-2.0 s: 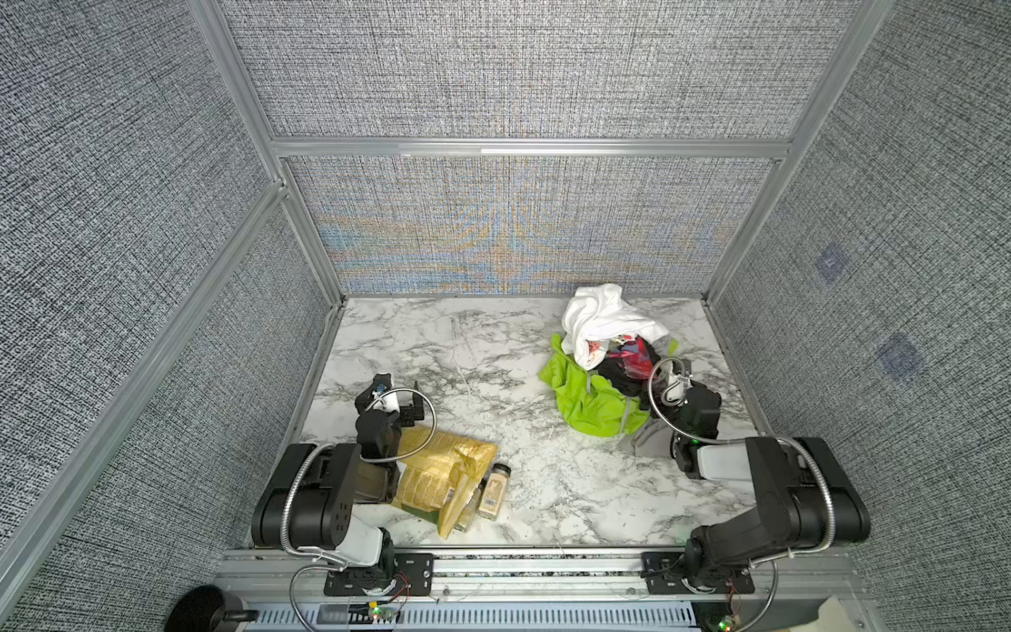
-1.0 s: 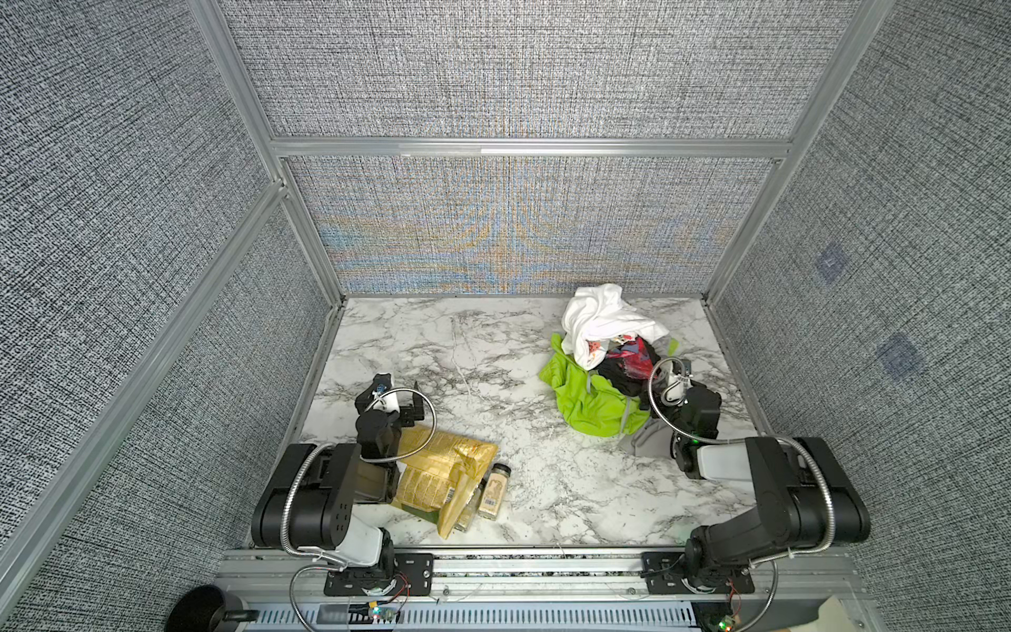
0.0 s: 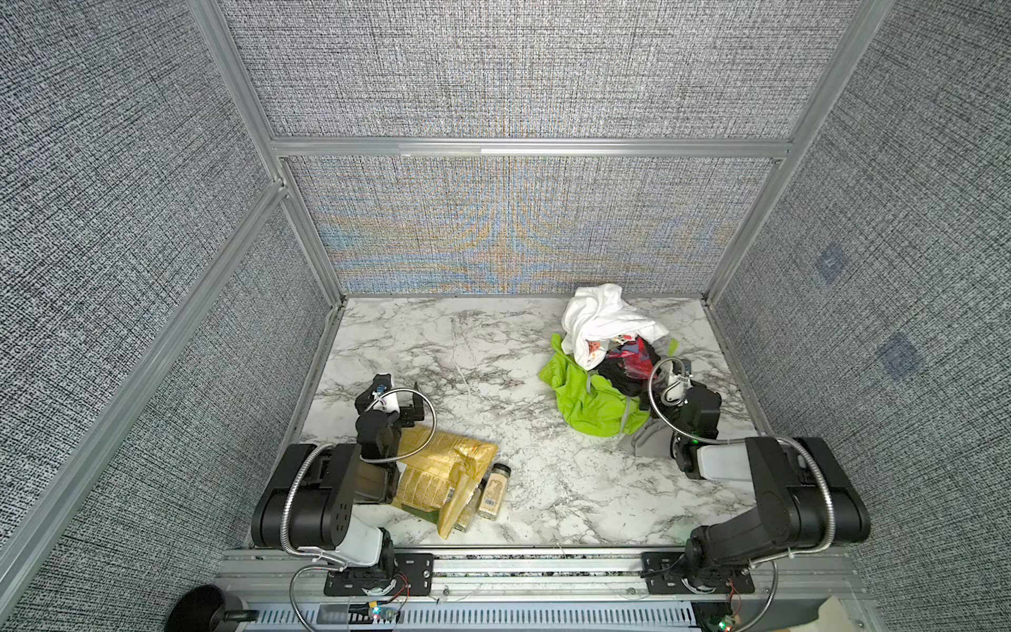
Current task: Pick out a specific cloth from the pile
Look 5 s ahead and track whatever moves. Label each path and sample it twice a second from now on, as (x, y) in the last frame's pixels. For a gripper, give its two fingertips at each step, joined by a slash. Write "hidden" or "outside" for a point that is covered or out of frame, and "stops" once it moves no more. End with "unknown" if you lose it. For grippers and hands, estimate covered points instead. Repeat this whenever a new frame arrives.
robot's left gripper: (376, 385)/(417, 384) (374, 387)/(415, 386) (373, 359)/(417, 358) (409, 301)/(453, 305) (414, 355)/(456, 365) (417, 381)/(458, 393) stops
robot's right gripper: (643, 380)/(682, 379) (646, 381)/(686, 380) (662, 362)/(706, 365) (673, 344)/(717, 357) (646, 385)/(683, 393) (641, 403)/(670, 410) (639, 408)/(666, 417) (620, 402)/(643, 406) (591, 414)/(616, 416) (605, 417)/(608, 417) (620, 394)/(622, 394)

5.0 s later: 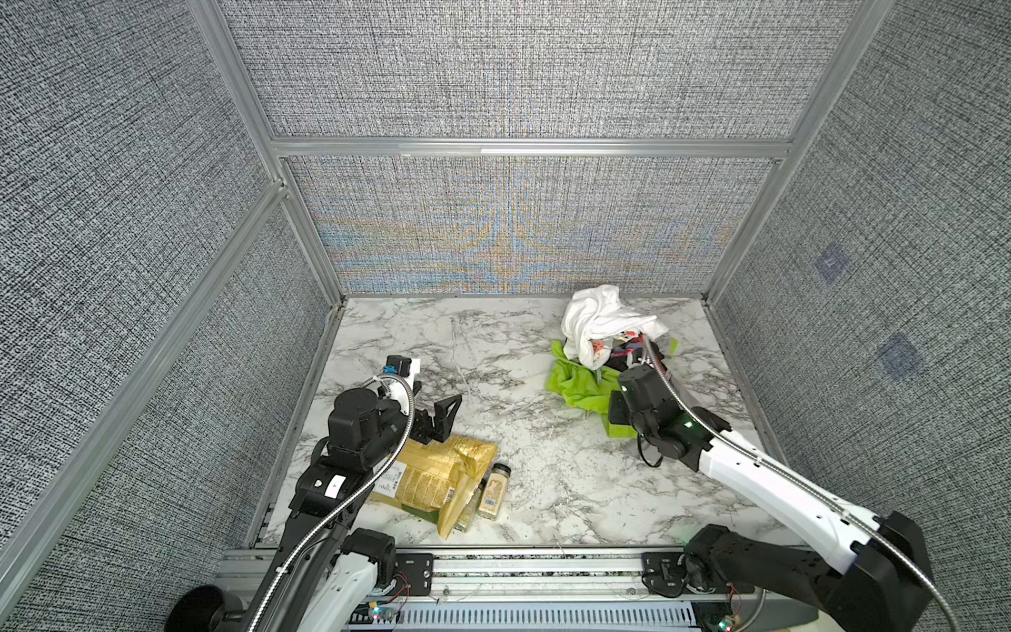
neon green shorts: (599, 389) (610, 400) (615, 387) (628, 377) (641, 366) (648, 329) (622, 288) (510, 292) (477, 303) (481, 325) (487, 329)
black and red patterned cloth: (633, 359) (641, 351) (648, 338) (631, 348) (623, 373) (622, 394) stops
grey cloth: (654, 406) (660, 416) (659, 417) (644, 415) (634, 412) stops
robot's right gripper: (620, 394)/(622, 394) (625, 370)/(627, 370) (635, 343)/(637, 343) (657, 315)/(659, 315) (683, 285)/(685, 285) (692, 233)/(695, 233) (630, 188)/(633, 188) (520, 200)/(521, 199) (474, 223)/(476, 223) (466, 265)/(467, 265) (482, 267)/(483, 267)

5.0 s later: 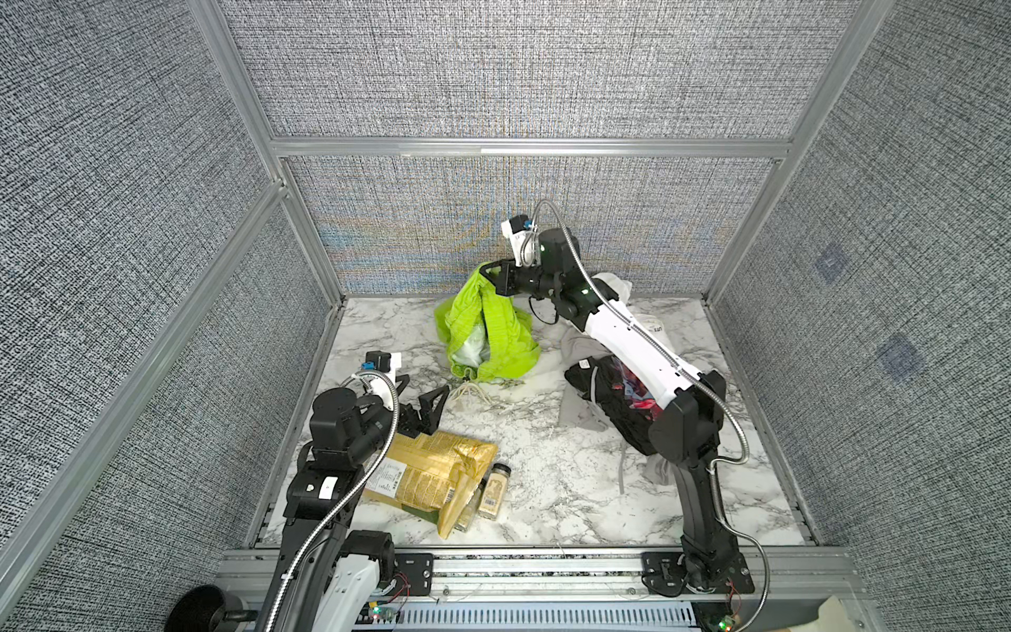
neon green shorts: (487, 329) (482, 333) (485, 357) (483, 370) (483, 368) (483, 368) (480, 370) (482, 371) (472, 367) (474, 355) (474, 352)
robot's left gripper: (409, 377)/(447, 388) (406, 377)/(445, 387) (407, 378)/(444, 387) (408, 379)/(442, 385) (408, 380)/(443, 379) (415, 352)/(450, 344) (454, 312)/(486, 308) (463, 370)/(489, 369) (467, 377)/(493, 376) (466, 365)/(492, 362) (462, 360)/(489, 356)
robot's right gripper: (482, 267)/(483, 267) (471, 261)/(473, 261) (471, 309)/(473, 309) (467, 369)/(469, 369) (489, 355)/(513, 346) (516, 368)/(537, 366) (510, 380)/(527, 382) (513, 379)/(522, 381) (500, 367)/(515, 371) (515, 368)/(540, 370) (533, 365)/(565, 361)

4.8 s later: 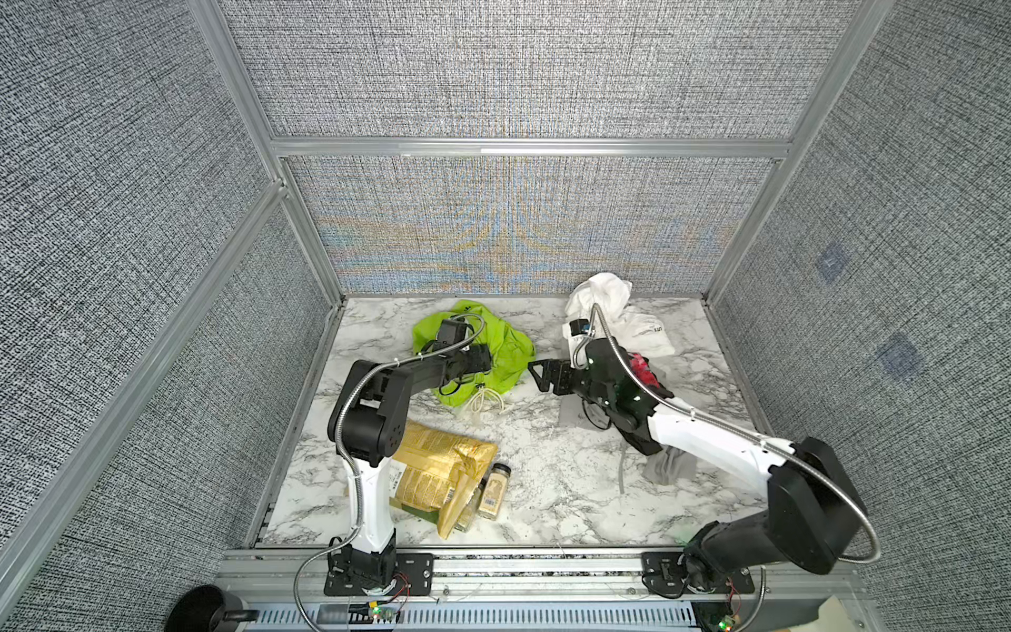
robot's left gripper: (464, 361)/(490, 356) (457, 349)/(485, 344) (433, 352)/(471, 347) (398, 381)/(439, 374) (371, 393)/(414, 385) (366, 398)/(408, 392) (367, 393)/(409, 389) (376, 384)/(417, 383) stops
robot's right gripper: (529, 365)/(558, 363) (544, 375)/(577, 368) (573, 391)/(607, 379) (602, 397)/(641, 387) (631, 396)/(676, 395) (645, 397)/(692, 401) (653, 396)/(700, 404) (662, 384)/(706, 393) (663, 381)/(706, 388) (658, 381)/(699, 387) (653, 379)/(694, 383)

